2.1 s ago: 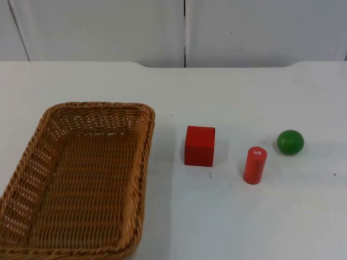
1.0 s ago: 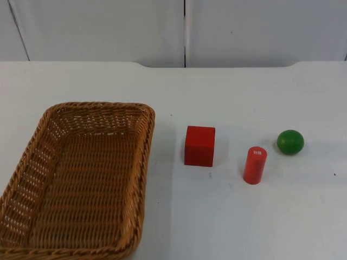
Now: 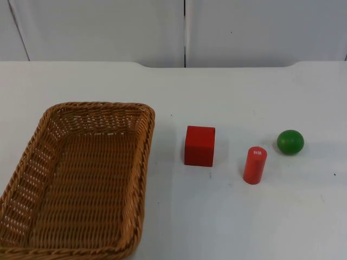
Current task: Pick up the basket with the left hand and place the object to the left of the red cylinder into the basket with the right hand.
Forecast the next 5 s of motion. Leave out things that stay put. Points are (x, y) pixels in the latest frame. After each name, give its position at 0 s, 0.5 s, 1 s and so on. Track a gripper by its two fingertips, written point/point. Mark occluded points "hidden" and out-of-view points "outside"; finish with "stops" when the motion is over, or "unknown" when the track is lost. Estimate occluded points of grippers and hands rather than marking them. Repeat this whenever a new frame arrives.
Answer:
left gripper: outside outside outside outside outside outside (54, 170)/(0, 181) (52, 173)/(8, 181) (50, 178)/(21, 182) (48, 183)/(34, 183) (40, 178)/(29, 177)

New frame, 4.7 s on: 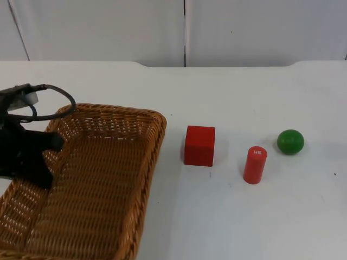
brown wicker basket: (80, 186) (75, 176) (71, 166) (72, 153) stops
left gripper: (49, 186)/(38, 185) (34, 172)/(23, 172) (22, 157)/(10, 158) (19, 144)/(6, 146) stops
right gripper: outside outside outside outside outside outside outside outside (269, 97)/(265, 92) (227, 131)/(222, 126) (203, 157)/(210, 115)

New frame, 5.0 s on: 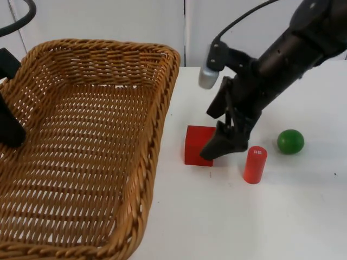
red cube: (200, 146) (200, 146) (200, 145) (200, 145) (200, 144) (209, 114) (220, 77) (236, 54) (253, 35) (269, 16) (247, 12)
right gripper: (203, 157)/(210, 115) (196, 162)/(202, 120) (191, 165)/(196, 124) (189, 163)/(195, 125) (187, 161)/(193, 126) (194, 132)/(200, 99) (203, 95)/(210, 63) (216, 72)/(224, 41) (229, 52)/(239, 23) (243, 32)/(254, 4) (219, 31)/(232, 0)

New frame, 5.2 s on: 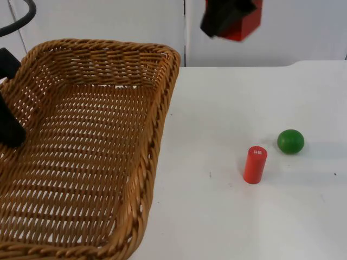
brown wicker basket: (72, 152) (72, 152) (72, 152) (72, 154) (72, 156) (72, 158) (72, 158) (72, 158) (72, 158) (77, 164) (82, 171)
red cube: (234, 12) (169, 7) (132, 42) (124, 68) (123, 93) (123, 107) (123, 107) (123, 107) (123, 107) (126, 119) (128, 131)
left gripper: (20, 144)/(6, 146) (20, 144)/(6, 146) (20, 144)/(6, 146) (19, 144)/(6, 146) (18, 146)/(5, 147) (18, 146)/(5, 148) (18, 146)/(5, 147) (18, 146)/(5, 147) (18, 145)/(5, 147) (29, 155)/(17, 156) (40, 165)/(28, 165)
right gripper: (205, 32)/(219, 0) (139, 17)/(157, 4) (103, 58)/(121, 27) (90, 79)/(119, 44) (84, 95)/(127, 61) (79, 90)/(130, 55) (103, 57)/(111, 53) (173, 15)/(178, 11) outside outside outside

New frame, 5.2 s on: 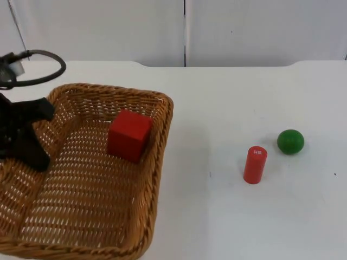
brown wicker basket: (85, 173) (88, 173) (91, 173) stops
left gripper: (44, 168)/(33, 169) (53, 171)/(42, 171) (61, 173)/(51, 173) (72, 171)/(39, 176) (84, 168)/(23, 179) (61, 141)/(9, 152) (31, 75)/(0, 86) (12, 28)/(0, 39) outside outside outside

